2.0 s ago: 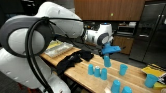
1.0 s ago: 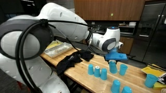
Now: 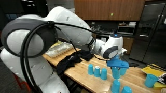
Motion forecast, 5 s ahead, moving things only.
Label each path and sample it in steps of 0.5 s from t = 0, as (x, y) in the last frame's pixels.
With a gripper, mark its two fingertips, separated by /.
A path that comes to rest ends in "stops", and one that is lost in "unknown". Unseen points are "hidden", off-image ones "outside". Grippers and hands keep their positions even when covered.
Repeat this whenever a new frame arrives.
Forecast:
blue plastic cup: (116, 72) (117, 74) (115, 76) stops
gripper: (118, 69)/(111, 68) (119, 71)/(113, 70) (119, 74)/(113, 73) (117, 75)/(111, 72) (120, 75)/(114, 72) (120, 76)/(114, 73) (121, 76)/(113, 72) (121, 76)/(113, 72) (121, 72)/(111, 70) (120, 67)/(111, 67) (117, 66)/(108, 67)

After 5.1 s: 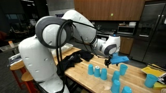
blue plastic cup: (104, 74) (104, 74) (104, 74) (104, 74) (104, 74) (104, 74) (104, 74) (104, 74) (106, 74) (107, 74) (108, 75)
gripper: (117, 66)/(108, 67) (115, 66)/(108, 69) (112, 64)/(105, 67) (106, 64)/(99, 67) (105, 66)/(99, 69) (105, 67)/(99, 70) (105, 69)/(99, 71) (104, 69)/(102, 70) (104, 69)/(103, 70) (105, 70)/(105, 70) (107, 71)/(107, 71)

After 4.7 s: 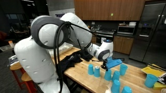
gripper: (106, 70)/(106, 70) (109, 71)/(109, 71) (112, 72)/(111, 72) (113, 71)/(109, 72) (114, 69)/(107, 72) (112, 68)/(105, 71) (108, 66)/(103, 71) (107, 66)/(102, 70) (107, 66)/(102, 70) (103, 64)/(97, 67) (102, 65)/(97, 69)

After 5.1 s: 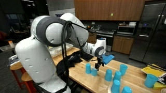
gripper: (102, 65)/(97, 69) (103, 66)/(99, 70) (101, 64)/(96, 67) (98, 63)/(93, 66) (98, 63)/(93, 67) (101, 66)/(97, 69) (105, 70)/(103, 72) (105, 69)/(101, 72) (102, 66)/(98, 71) (98, 64)/(95, 69) (97, 64)/(94, 69)

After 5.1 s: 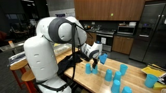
blue cup with white sticker: (95, 69) (97, 69) (101, 70) (107, 70) (108, 69) stops
gripper: (97, 64)/(94, 69) (96, 65)/(94, 68) (100, 66)/(98, 69) (108, 67)/(105, 70) (111, 65)/(108, 68) (111, 64)/(107, 69) (109, 63)/(106, 68) (102, 60)/(100, 66) (98, 63)/(96, 68) (96, 62)/(95, 67) (91, 63)/(91, 68)

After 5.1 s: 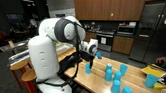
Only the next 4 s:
blue plastic cup: (88, 69) (88, 69) (88, 69) (88, 68) (92, 68) (98, 68) (100, 69) (99, 69) (99, 70)
gripper: (91, 64)/(91, 68) (91, 64)/(91, 68) (90, 63)/(90, 67) (88, 64)/(88, 68) (90, 64)/(90, 67) (97, 64)/(96, 67) (101, 64)/(100, 68) stops

